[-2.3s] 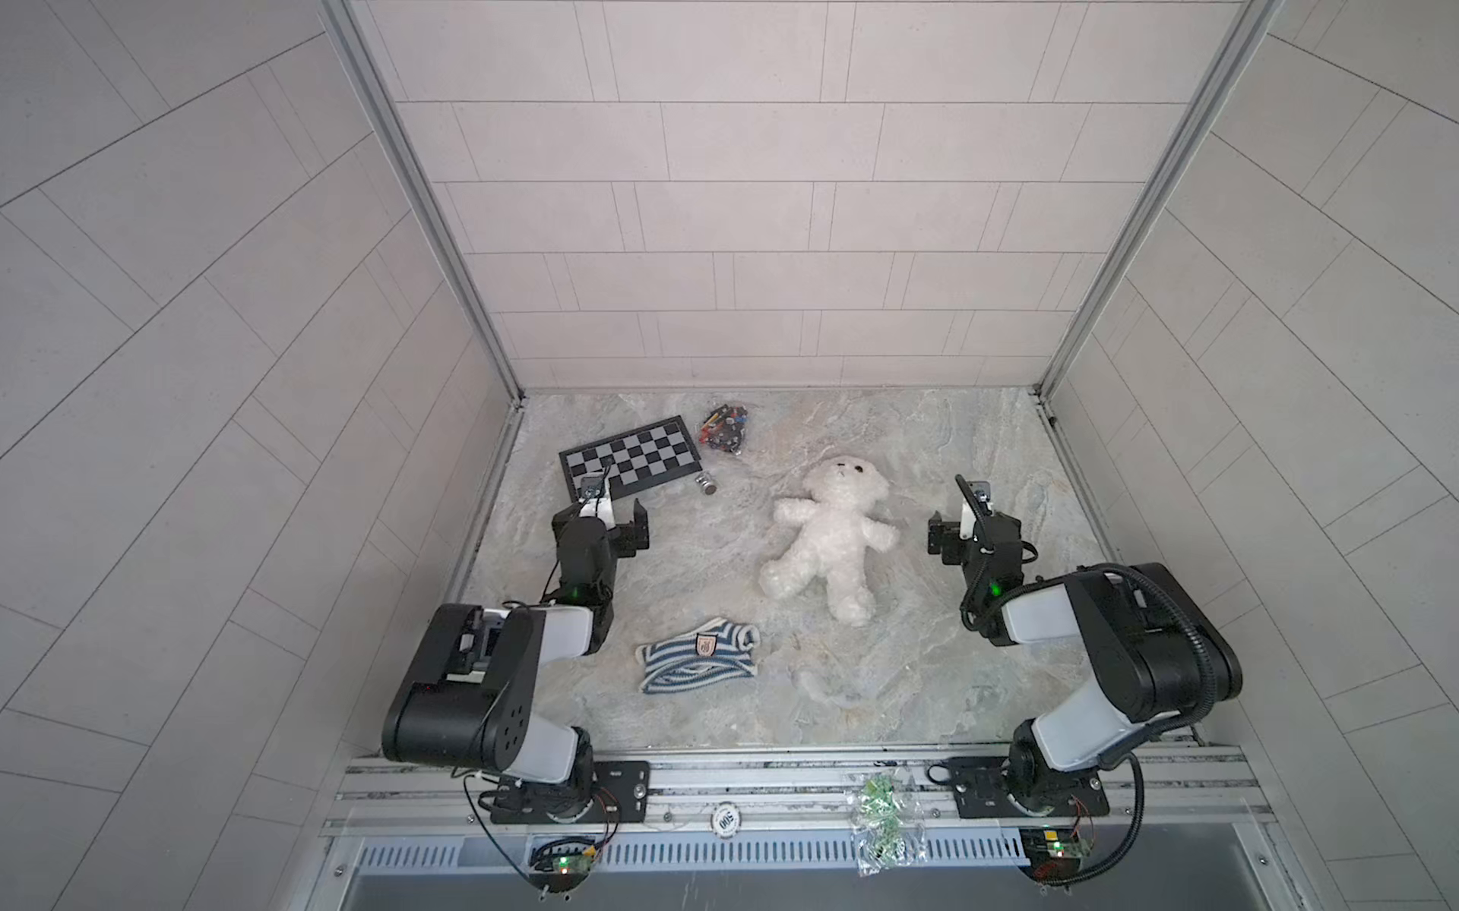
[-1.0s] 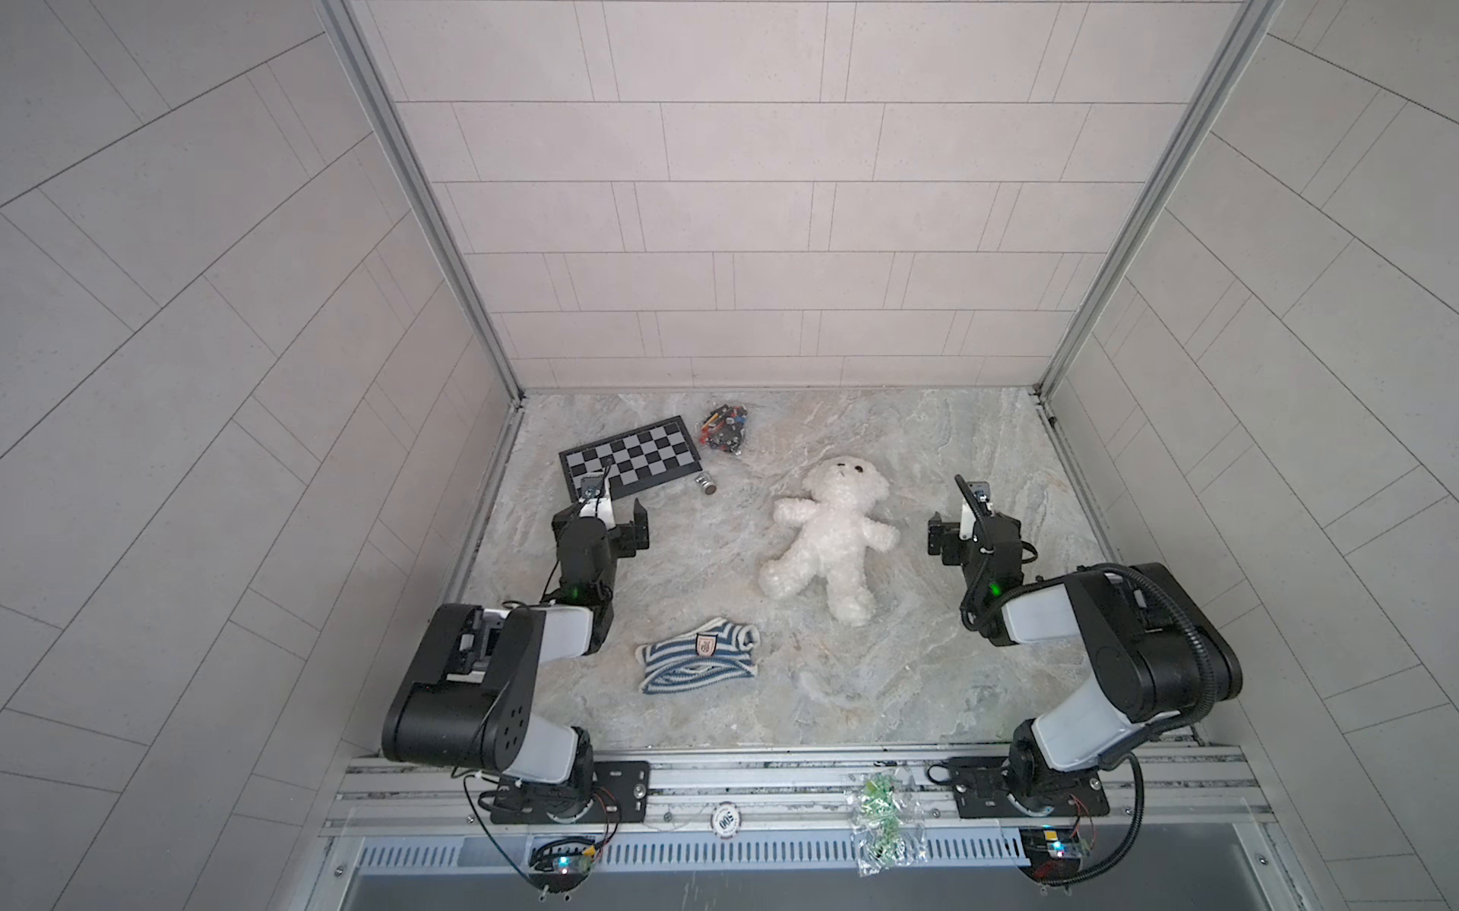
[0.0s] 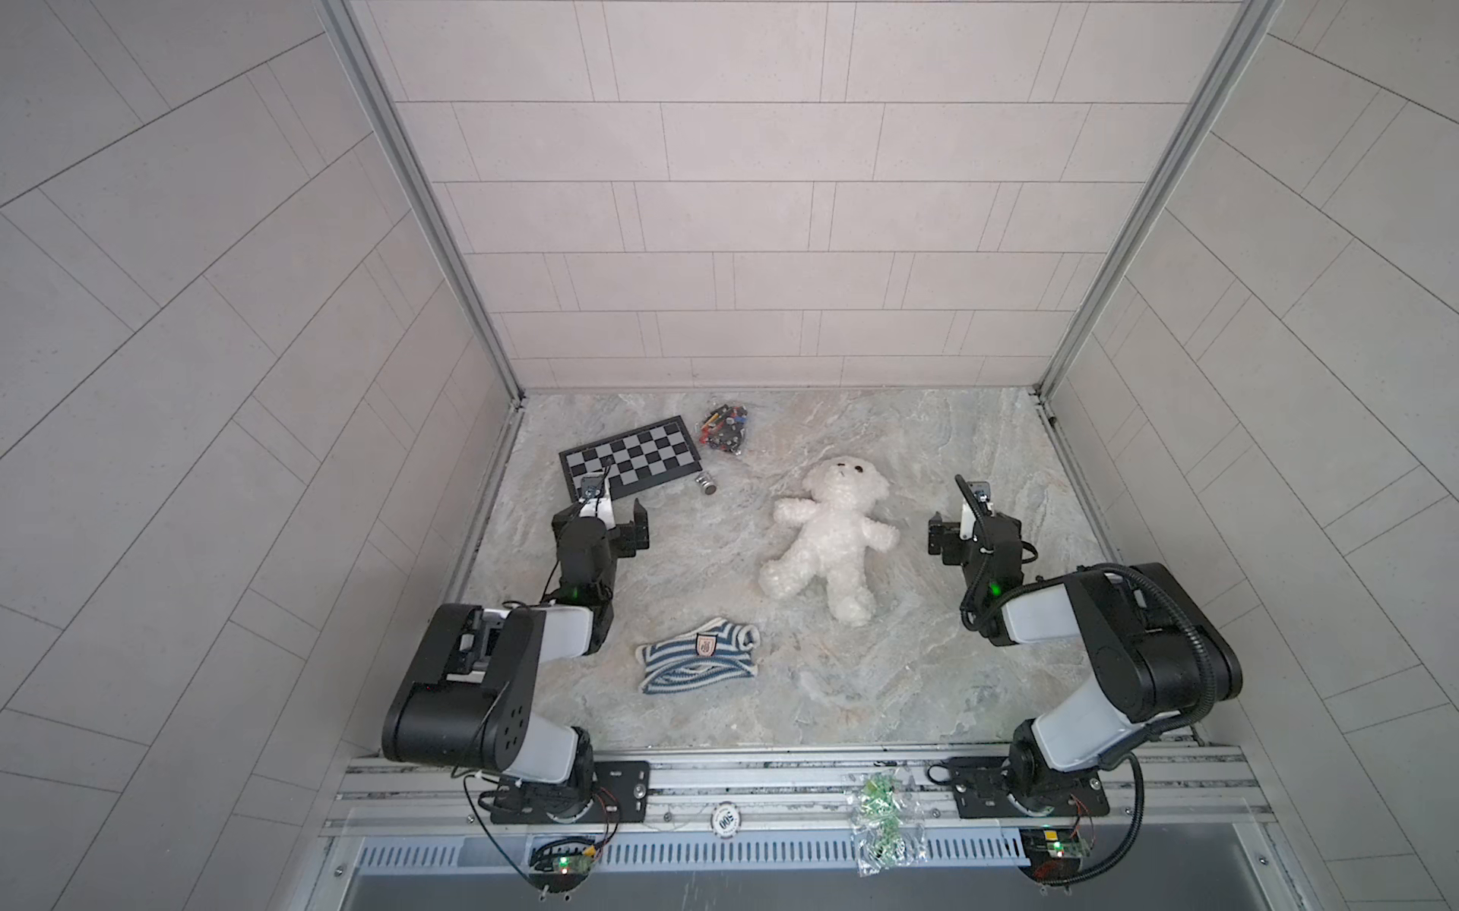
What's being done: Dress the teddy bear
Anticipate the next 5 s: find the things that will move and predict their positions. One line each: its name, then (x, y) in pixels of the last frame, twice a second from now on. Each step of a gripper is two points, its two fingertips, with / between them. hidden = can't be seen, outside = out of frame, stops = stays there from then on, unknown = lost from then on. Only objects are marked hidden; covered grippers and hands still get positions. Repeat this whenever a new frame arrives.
white teddy bear: (830, 537) (830, 537) (830, 537) (830, 537) (830, 537) (830, 537) (831, 538) (834, 538) (800, 511) (697, 502) (636, 522)
left gripper: (627, 515)/(590, 515) (627, 509)/(588, 509) (636, 496)/(590, 490) (723, 518)/(693, 489) (792, 535)/(764, 506) (849, 548)/(820, 521) (852, 547)/(817, 527) (847, 545)/(823, 528) (802, 528)/(784, 515) (692, 533)/(672, 521) (629, 554)/(609, 543)
right gripper: (941, 531)/(978, 526) (951, 518)/(990, 515) (969, 490)/(1012, 492) (932, 511)/(965, 496) (917, 540)/(937, 518) (906, 563)/(915, 535) (910, 563)/(919, 536) (912, 566)/(921, 539) (897, 568)/(903, 541) (817, 597)/(816, 572) (755, 630)/(748, 613)

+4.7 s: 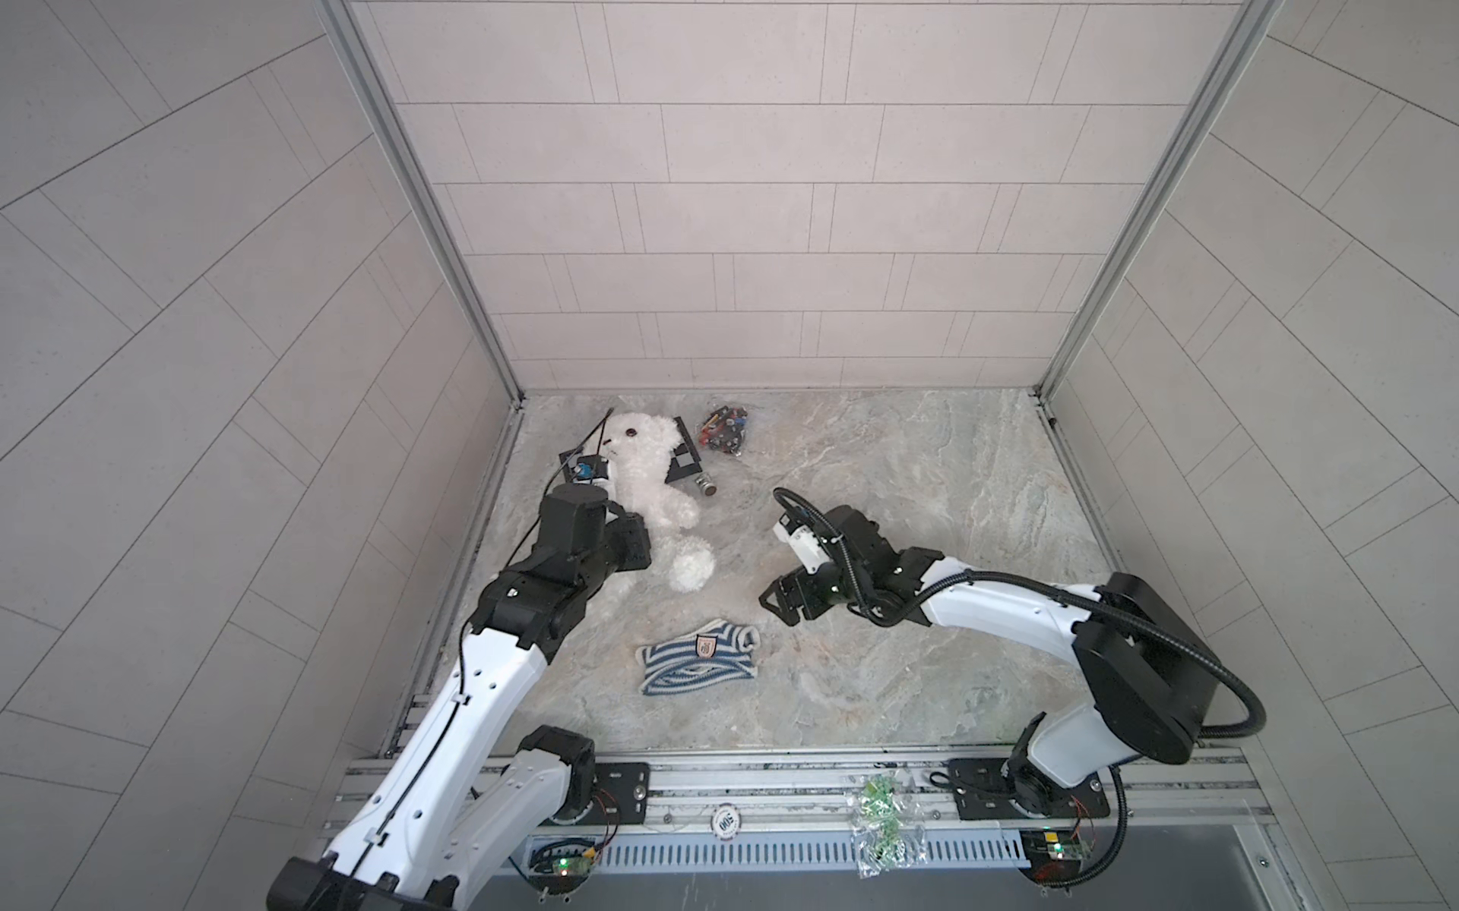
white teddy bear: (643, 508) (631, 531) (631, 533) (689, 560) (707, 596) (709, 607) (705, 612) (704, 613) (728, 616) stops
blue and white striped sweater: (698, 656) (698, 656) (718, 645) (809, 604) (819, 604) (819, 606) (817, 610) (816, 610) (851, 590) (867, 589) (869, 590)
left gripper: (636, 542)/(616, 531) (625, 563)/(604, 551) (625, 563)/(604, 551) (679, 588)/(661, 574) (700, 614)/(682, 601) (703, 623)/(684, 609) (700, 628)/(682, 614) (700, 629)/(682, 615) (725, 636)/(707, 620) (741, 634)/(712, 609) (752, 626)/(719, 597)
right gripper: (770, 615)/(766, 592) (745, 640)/(736, 626) (770, 622)/(766, 615) (862, 604)/(859, 597) (845, 590)/(833, 574) (828, 595)/(815, 576) (813, 604)/(799, 584) (804, 600)/(797, 591) (843, 575)/(838, 568) (860, 575)/(853, 564) (871, 580)/(859, 561)

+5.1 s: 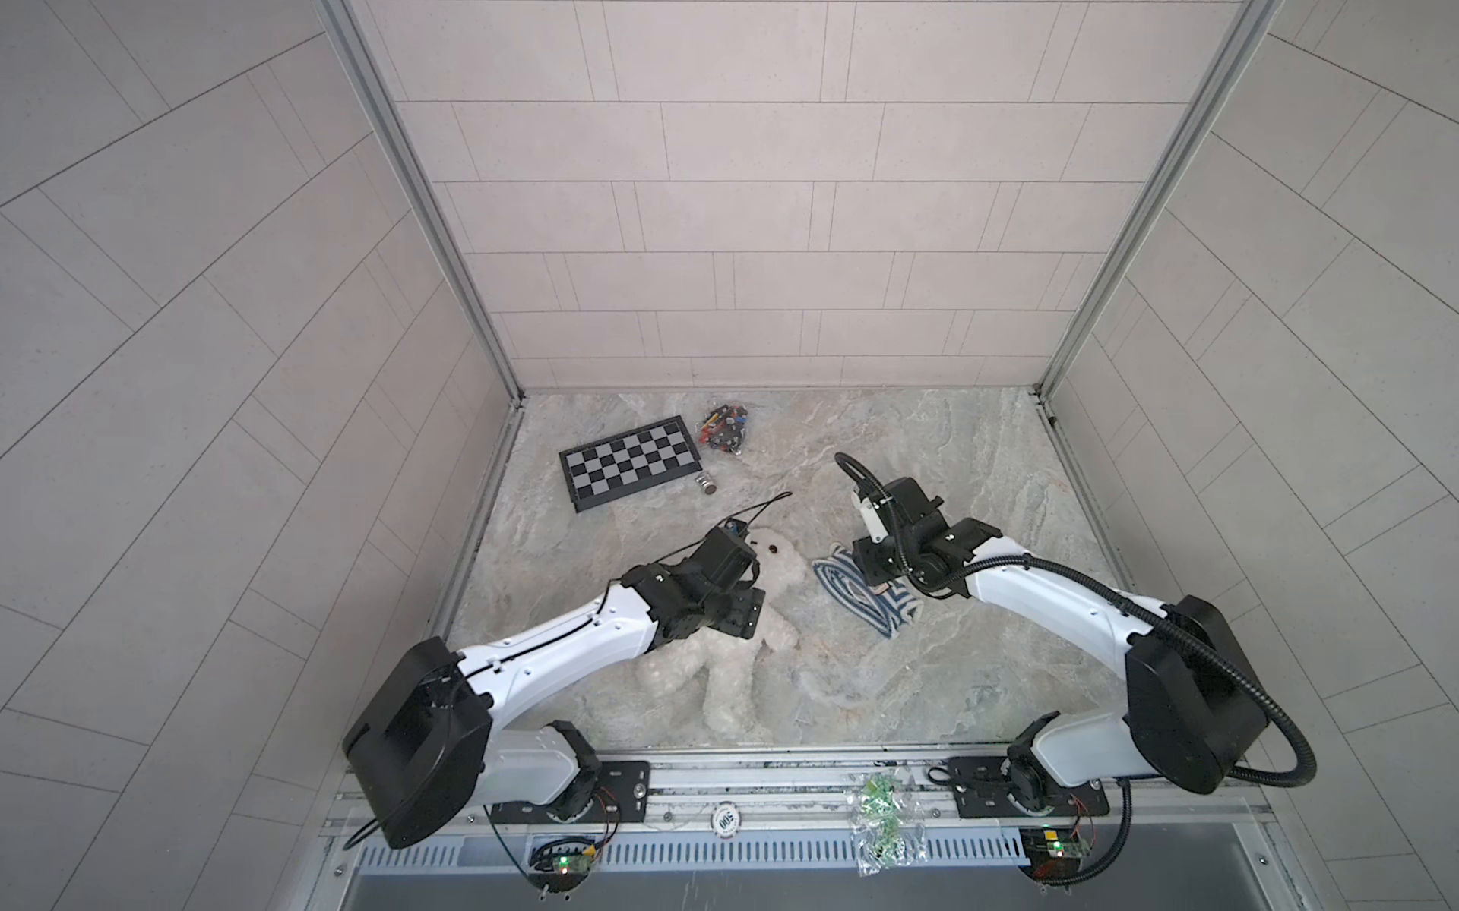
white teddy bear: (729, 624) (729, 623) (727, 618) (726, 609) (754, 637) (781, 664) (781, 663) (776, 646) (770, 633) stops
blue and white striped sweater: (869, 590) (866, 590) (864, 587) (863, 585) (860, 579) (856, 573) (848, 566) (844, 561) (839, 558) stops
left gripper: (755, 624)/(720, 594) (749, 624)/(727, 602) (739, 624)/(723, 606) (728, 625)/(713, 609) (754, 648)/(740, 630) (779, 672)/(767, 652) (781, 669)/(769, 649) (773, 656)/(759, 638) (764, 647)/(750, 629) stops
right gripper: (873, 581)/(859, 560) (868, 599)/(852, 579) (862, 600)/(851, 585) (862, 592)/(858, 583) (867, 592)/(863, 583) (872, 592)/(868, 583) (863, 589)/(858, 580) (854, 587)/(849, 578) (846, 585)/(841, 576) (829, 583)/(825, 575) (815, 583)/(811, 577)

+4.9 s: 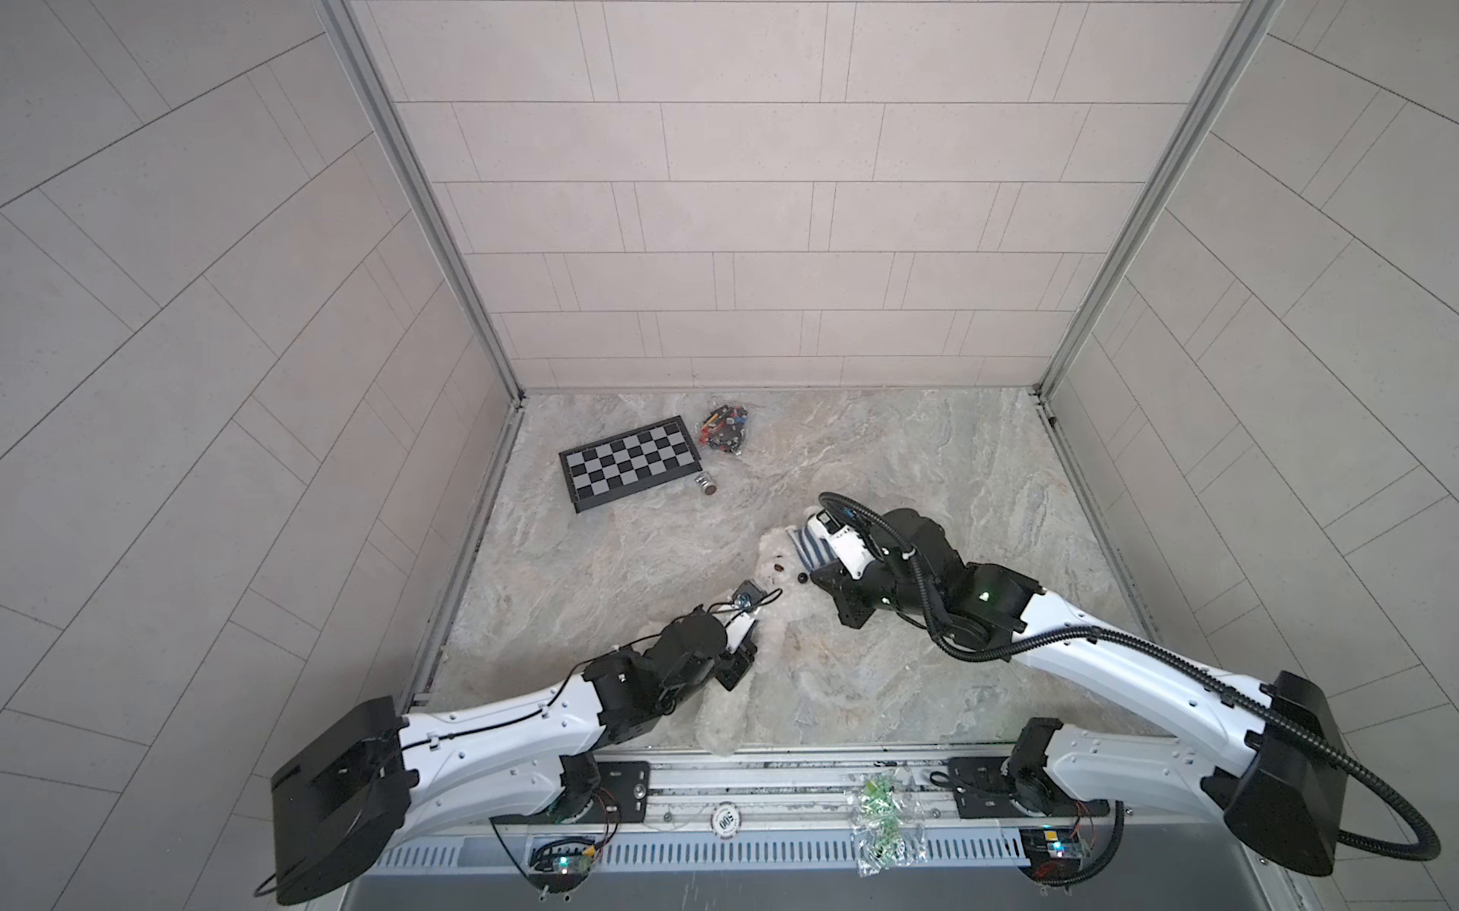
white teddy bear: (764, 629) (764, 634) (770, 631) (770, 633) (770, 633) (769, 633) (759, 629) (741, 619) stops
left gripper: (757, 651)/(743, 635) (763, 656)/(749, 638) (775, 649)/(761, 631) (780, 645)/(766, 626) (780, 645)/(766, 626) (778, 645)/(764, 626) (766, 640)/(752, 622) (748, 631)/(732, 615) stops
right gripper: (816, 581)/(812, 574) (817, 589)/(812, 581) (825, 588)/(821, 576) (869, 549)/(864, 531) (875, 542)/(873, 526) (859, 558)/(857, 544) (853, 553)/(850, 547) (848, 560)/(846, 553) (839, 560)/(834, 544) (828, 555)/(823, 541) (822, 553)/(819, 545)

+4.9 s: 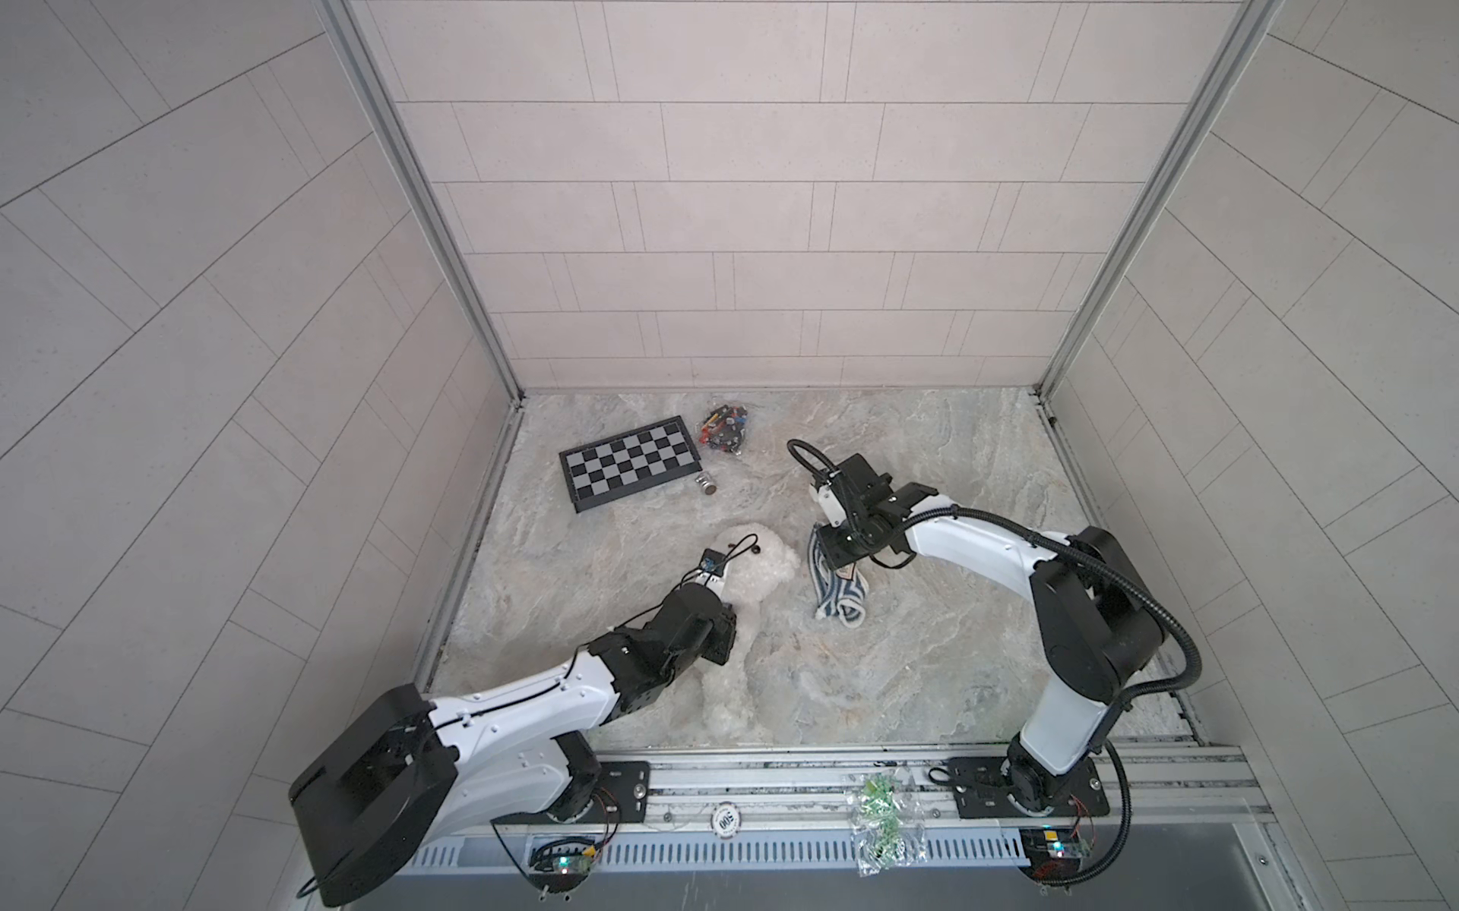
white teddy bear: (729, 619) (748, 623) (759, 629) (764, 610) (759, 601) (759, 608) (757, 604) (757, 601) (759, 610) (759, 614) (767, 604)
left gripper: (734, 626)/(718, 610) (754, 636)/(738, 620) (768, 647)/(752, 631) (775, 608)/(748, 594) (759, 613)/(736, 599) (759, 619)/(734, 603) (755, 615)/(732, 599) (755, 610)/(732, 597) (758, 616)/(735, 602) (762, 619)/(738, 604) (775, 613)/(741, 597)
right gripper: (823, 553)/(821, 544) (819, 553)/(815, 546) (805, 558)/(800, 551) (798, 528)/(793, 522) (784, 547)/(782, 540) (772, 545)/(769, 538) (798, 533)/(796, 526) (862, 572)/(878, 553) (826, 573)/(833, 557) (807, 565)/(809, 554) (812, 552)/(812, 542)

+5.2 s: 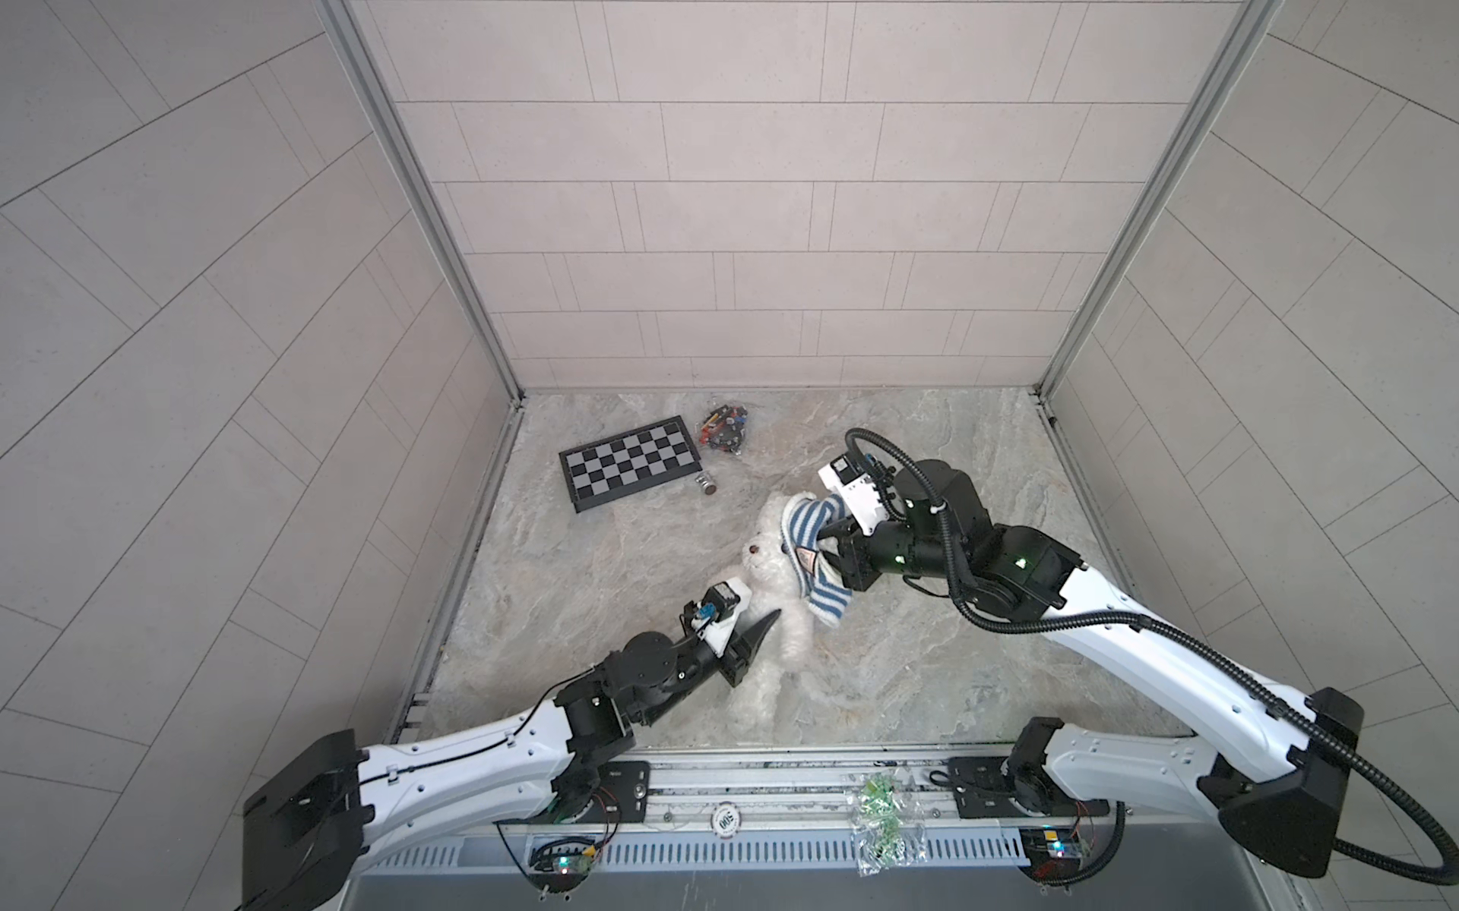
white teddy bear: (773, 597) (807, 572) (807, 582) (806, 587) (802, 594) (797, 599) (796, 605) stops
blue and white striped sweater: (816, 556) (822, 548) (809, 561) (809, 566) (799, 566) stops
left gripper: (782, 608)/(743, 592) (768, 594)/(735, 567) (777, 537)/(760, 521) (787, 535)/(782, 527) (765, 529)/(762, 525) (729, 528)/(727, 524) (731, 541)/(728, 534) (739, 544)/(735, 537) (734, 548)/(731, 543) (736, 570)/(735, 562) (750, 585)/(750, 569)
right gripper: (818, 547)/(818, 535) (822, 543)/(822, 534) (809, 566)/(809, 557) (808, 571)/(808, 561) (807, 576)/(807, 567) (812, 580)/(812, 571) (814, 586)/(814, 577) (814, 592)/(814, 583) (822, 596)/(822, 587) (826, 592)/(826, 583) (823, 578)/(823, 569)

